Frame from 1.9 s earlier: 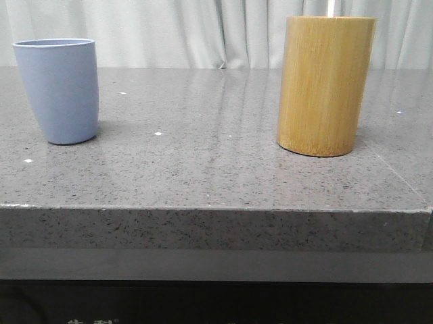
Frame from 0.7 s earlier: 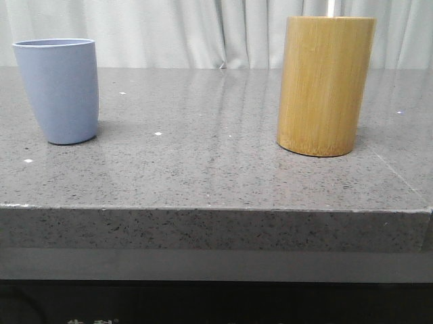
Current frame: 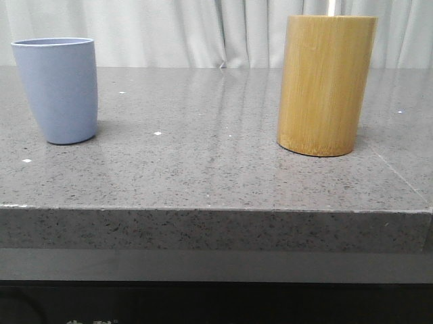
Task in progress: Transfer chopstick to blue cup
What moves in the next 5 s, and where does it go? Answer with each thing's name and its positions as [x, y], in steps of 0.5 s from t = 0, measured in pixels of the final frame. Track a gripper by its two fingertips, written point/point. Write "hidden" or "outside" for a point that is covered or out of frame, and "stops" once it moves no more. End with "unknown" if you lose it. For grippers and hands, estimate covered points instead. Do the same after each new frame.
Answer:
blue cup: [60, 90] [60, 90] [60, 90] [60, 90] [60, 90] [60, 90] [60, 90] [100, 54] [199, 75] [222, 88] [225, 93]
black gripper: outside outside outside outside outside [35, 27]/[102, 32] [70, 79]/[118, 87] [116, 42]/[138, 48] [214, 63]/[235, 69] [223, 31]/[261, 35] outside

